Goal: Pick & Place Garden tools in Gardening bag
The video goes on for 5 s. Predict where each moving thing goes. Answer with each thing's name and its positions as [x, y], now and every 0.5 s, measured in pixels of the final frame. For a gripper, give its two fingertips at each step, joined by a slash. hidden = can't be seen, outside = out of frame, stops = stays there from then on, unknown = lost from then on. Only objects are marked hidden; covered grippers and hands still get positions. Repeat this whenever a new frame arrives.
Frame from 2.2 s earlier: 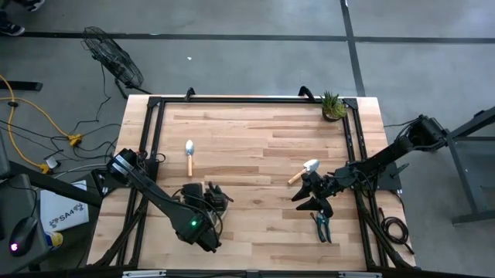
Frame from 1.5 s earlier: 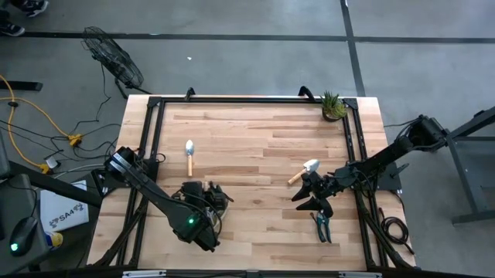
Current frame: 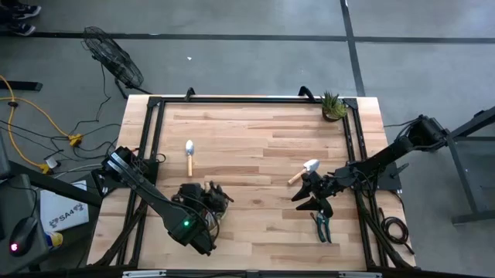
small wooden-handled garden rake: [207, 192] [209, 194] [210, 191] [213, 193] [216, 194] [218, 194] [223, 191] [225, 188] [228, 185] [231, 182] [248, 181]
robot's left gripper: [206, 190]/[211, 190] [208, 195]/[212, 194] [208, 192]/[211, 192] [214, 193]/[216, 194] [213, 197]/[216, 198] [219, 192]/[222, 193] [224, 188]/[227, 190] [225, 183]/[228, 184] [226, 181]/[229, 183] [233, 173]/[237, 175] [251, 171]/[254, 173]
robot's right gripper: [296, 209]/[291, 201] [296, 209]/[291, 201] [296, 209]/[291, 201] [296, 209]/[291, 201] [296, 209]/[291, 202] [297, 212]/[292, 204] [290, 196]/[288, 186] [290, 196]/[288, 188] [284, 203]/[279, 196] [268, 183]/[267, 172] [259, 172]/[258, 162]

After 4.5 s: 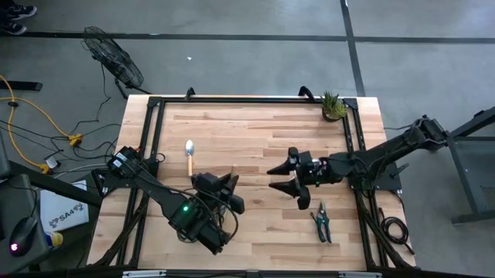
small wooden-handled garden rake: [231, 182] [248, 181] [254, 178] [254, 178] [254, 178] [259, 187] [264, 195] [264, 206] [244, 221] [225, 228] [213, 227]
robot's left gripper: [233, 173]/[237, 175] [251, 171]/[254, 173] [258, 167]/[261, 170] [259, 167]/[262, 170] [259, 169]/[264, 173] [259, 180]/[265, 188] [237, 184]/[243, 191] [213, 188]/[220, 195] [212, 191]/[219, 198] [209, 197]/[215, 204] [205, 187]/[211, 195]
robot's right gripper: [268, 183]/[267, 172] [259, 172]/[258, 162] [257, 173]/[256, 163] [256, 171]/[256, 166] [256, 172]/[256, 169] [258, 173]/[257, 170] [264, 167]/[264, 164] [264, 202]/[262, 199] [246, 222]/[243, 219] [225, 230]/[222, 227] [215, 225]/[213, 222]

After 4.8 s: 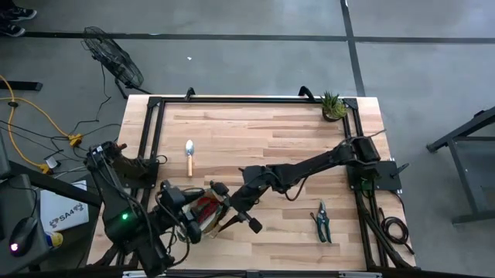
robot's left gripper: [206, 191]/[212, 199] [204, 184]/[210, 192] [204, 180]/[211, 187] [204, 179]/[210, 186] [204, 179]/[210, 187] [203, 178]/[209, 186] [201, 175]/[207, 183] [215, 188]/[217, 199] [246, 202]/[243, 214] [243, 201]/[241, 212] [215, 194]/[210, 203]
robot's right gripper: [218, 229]/[216, 226] [217, 223]/[214, 220] [216, 223]/[213, 220] [213, 220]/[211, 217] [212, 219]/[210, 216] [215, 223]/[213, 220] stops

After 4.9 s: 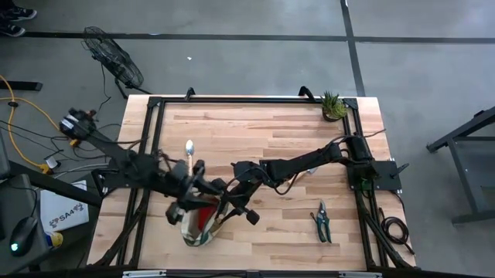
robot's left gripper: [220, 195]/[215, 205] [200, 194]/[194, 202] [189, 200]/[181, 209] [184, 202]/[176, 210] [178, 198]/[170, 206] [174, 191]/[165, 197] [174, 191]/[166, 198] stops
robot's right gripper: [219, 222]/[216, 219] [215, 220]/[212, 216] [213, 218]/[209, 210] [207, 210]/[205, 200] [231, 197]/[231, 197] [225, 197]/[225, 197] [221, 204]/[221, 204] [222, 207]/[222, 207] [272, 198]/[272, 198] [311, 216]/[313, 215] [326, 231]/[334, 228]

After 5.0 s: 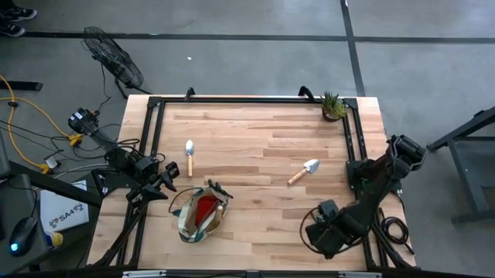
teal pruning shears: hidden [323, 223] [323, 223] [323, 223] [321, 223] [312, 226] [296, 218] [284, 214] [275, 212] [250, 207] [234, 211]
robot's left gripper: [177, 193]/[169, 200] [178, 194]/[170, 200] [178, 194]/[170, 201] [178, 195]/[170, 201] [178, 195]/[171, 201] [179, 195]/[171, 201] [182, 188]/[175, 193] [186, 181]/[180, 186] [203, 181]/[201, 192] [230, 195]/[229, 206] [238, 210]/[236, 220]
robot's right gripper: [325, 230]/[333, 228] [327, 236]/[335, 235] [326, 237]/[334, 236] [326, 237]/[333, 236] [328, 238]/[330, 238] [321, 242]/[322, 242] [306, 228]/[307, 228] [291, 228]/[291, 228] [285, 221]/[285, 221] [260, 219]/[260, 219] [244, 220]/[245, 220]

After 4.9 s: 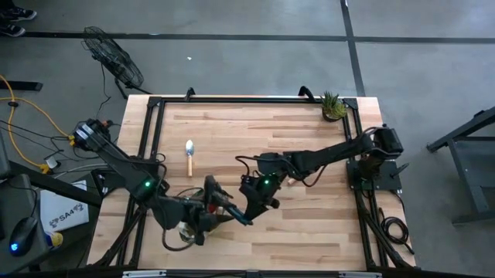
teal pruning shears: [234, 212] [233, 209] [232, 207] [230, 206] [229, 205] [218, 194] [206, 186] [194, 177] [179, 172] [172, 184] [169, 204]
robot's left gripper: [237, 207]/[235, 218] [242, 211]/[239, 220] [243, 215]/[241, 220] [242, 216]/[241, 221] [241, 210]/[240, 214] [228, 192]/[228, 197] [215, 184]/[215, 189] [204, 176]/[205, 180] [190, 169]/[191, 173] [181, 176]/[182, 180] [178, 200]/[177, 205]
robot's right gripper: [245, 221]/[245, 221] [243, 218]/[244, 218] [243, 218]/[244, 218] [243, 217]/[244, 217] [245, 219]/[247, 219] [250, 222]/[252, 222] [265, 205]/[266, 202] [281, 192]/[283, 187] [282, 197]/[284, 194] stops

